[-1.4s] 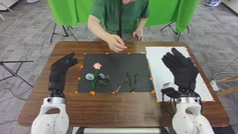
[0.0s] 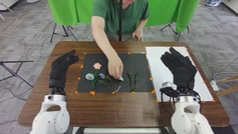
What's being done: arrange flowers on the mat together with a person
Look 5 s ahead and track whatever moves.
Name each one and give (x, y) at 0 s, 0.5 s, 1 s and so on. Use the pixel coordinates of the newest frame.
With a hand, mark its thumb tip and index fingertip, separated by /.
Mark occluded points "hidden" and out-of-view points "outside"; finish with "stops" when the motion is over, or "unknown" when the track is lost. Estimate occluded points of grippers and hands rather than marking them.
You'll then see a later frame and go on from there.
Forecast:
left robot hand: (78, 58)/(75, 50) (78, 59)/(75, 51) (78, 60)/(76, 52) (79, 60)/(76, 52) (79, 60)/(77, 52) (80, 61)/(77, 53) stops
right robot hand: (161, 58)/(171, 48) (162, 58)/(171, 48) (164, 57)/(171, 47) (175, 52)/(176, 41) (182, 46)/(190, 38) (184, 58)/(191, 49) (184, 62)/(187, 55) (187, 61)/(189, 56) (163, 61)/(163, 55) (138, 61)/(138, 54) (136, 65)/(134, 59)
human hand on the left: (121, 76)/(119, 78) (98, 49)/(97, 52) (105, 34)/(105, 37) (108, 30)/(109, 35) (108, 28)/(108, 34) (103, 30)/(102, 34) (105, 34)/(103, 38) stops

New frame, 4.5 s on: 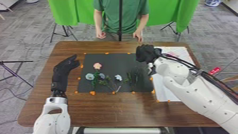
pink lily flower: (173, 55) (173, 55) (173, 55) hidden hidden hidden (173, 55) hidden (143, 80) stops
left robot hand: (79, 63)/(76, 55) (80, 62)/(77, 55) (80, 62)/(77, 55) (80, 62)/(78, 54) (81, 62)/(78, 54) (81, 62)/(78, 54) (81, 62)/(79, 55) (82, 62)/(80, 54) (84, 60)/(83, 53) stops
right robot hand: (138, 61)/(138, 54) (136, 65)/(134, 59) (135, 68)/(133, 63) (136, 61)/(136, 56) (142, 57)/(145, 50) (150, 61)/(157, 52) (157, 64)/(167, 53) stops
human hand on the left: (105, 34)/(104, 38) (105, 34)/(104, 38) (105, 34)/(104, 38) (105, 34)/(104, 38) (120, 38)/(120, 40) (144, 44)/(147, 43) (170, 51)/(175, 49) (160, 59)/(164, 57) (136, 73)/(141, 72) (112, 39)/(113, 41) (105, 28)/(106, 33)

